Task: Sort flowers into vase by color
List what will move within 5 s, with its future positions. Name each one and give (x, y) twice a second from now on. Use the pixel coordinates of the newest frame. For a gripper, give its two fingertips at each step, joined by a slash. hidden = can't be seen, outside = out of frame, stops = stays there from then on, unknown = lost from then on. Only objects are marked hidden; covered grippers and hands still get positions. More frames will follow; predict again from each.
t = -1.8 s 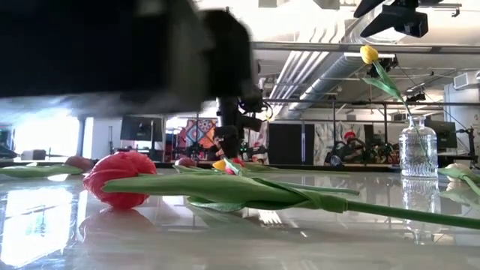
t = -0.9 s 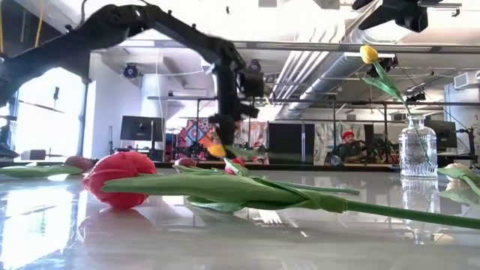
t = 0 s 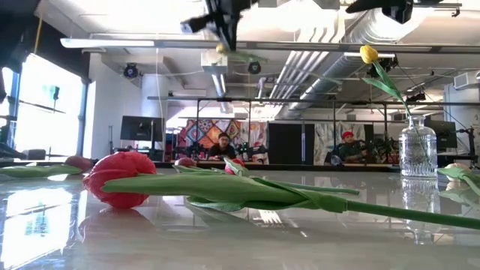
yellow tulip: (270, 62) hidden hidden hidden hidden hidden hidden hidden (295, 4) hidden hidden
robot's left gripper: (232, 50)/(232, 50) outside outside outside outside outside outside outside outside stops
robot's right gripper: outside/(347, 11) outside outside outside outside outside outside outside outside outside outside

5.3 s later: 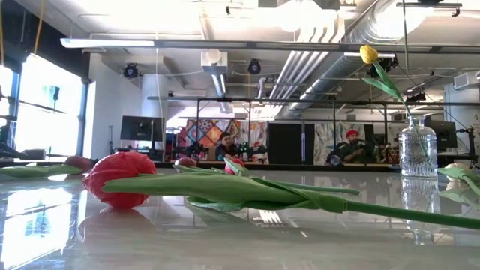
yellow tulip: (405, 21) (409, 32) (407, 45) (409, 51) (407, 62) (407, 64) (405, 78) (405, 84) (404, 91) (400, 97) (400, 98)
robot's right gripper: outside (401, 4)/(401, 4) (399, 28)/(399, 28) (402, 37)/(402, 37) (401, 53)/(401, 53) (401, 54)/(401, 54) (397, 65)/(397, 65) (399, 70)/(399, 70) (398, 76)/(398, 76) (395, 75)/(402, 77) (393, 63)/(400, 65)

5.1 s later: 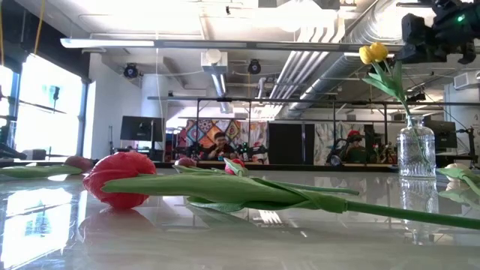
robot's right gripper: (393, 59)/(400, 62) (394, 34)/(400, 38) (394, 12)/(397, 18) (387, 2)/(389, 10) outside outside outside outside outside/(326, 14) (312, 30)/(314, 42) (335, 77)/(343, 86)

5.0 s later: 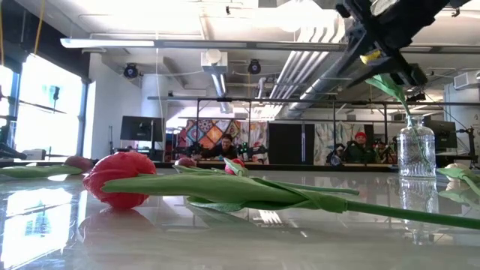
robot's left gripper: outside outside outside outside outside (113, 40)/(125, 31) outside/(12, 81) outside outside outside outside
robot's right gripper: (335, 77)/(343, 86) (338, 103)/(349, 112) (331, 120)/(342, 128) (307, 99)/(317, 109) (290, 48)/(296, 61) (288, 48)/(293, 61) (299, 61)/(305, 74) (313, 73)/(318, 85) (328, 79)/(333, 92) (332, 78)/(337, 91) (339, 73)/(343, 88)

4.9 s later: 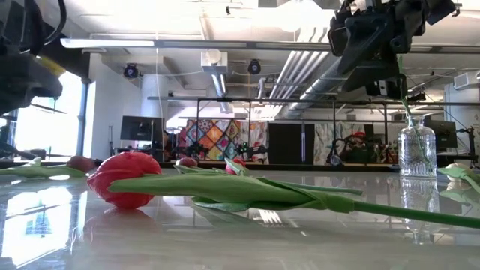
pale peach tulip: hidden hidden hidden (6, 163) (31, 139) (61, 110) (112, 79) (176, 45) (204, 33) (216, 21) (234, 9)
mauve tulip: (47, 170) (45, 170) (43, 170) (43, 170) (58, 161) (62, 165) (60, 171) stops
robot's left gripper: outside outside outside outside outside (11, 129)/(14, 128) (140, 73)/(140, 73) (202, 28)/(202, 28) (219, 6)/(220, 6) outside outside
robot's right gripper: (339, 73)/(344, 87) (339, 73)/(344, 87) (340, 72)/(345, 87) (338, 73)/(343, 87) (333, 68)/(339, 83) (340, 64)/(345, 79) (330, 42)/(334, 59) (318, 27)/(321, 46) (301, 19)/(303, 37) outside/(296, 16) outside

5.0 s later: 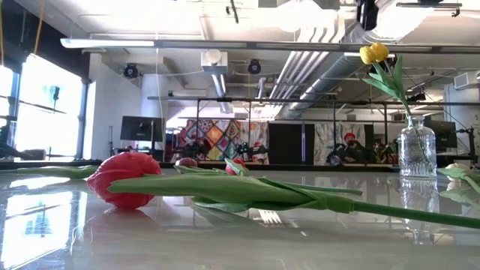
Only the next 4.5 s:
pale peach tulip: (234, 9) hidden hidden hidden hidden hidden hidden hidden hidden (417, 16)

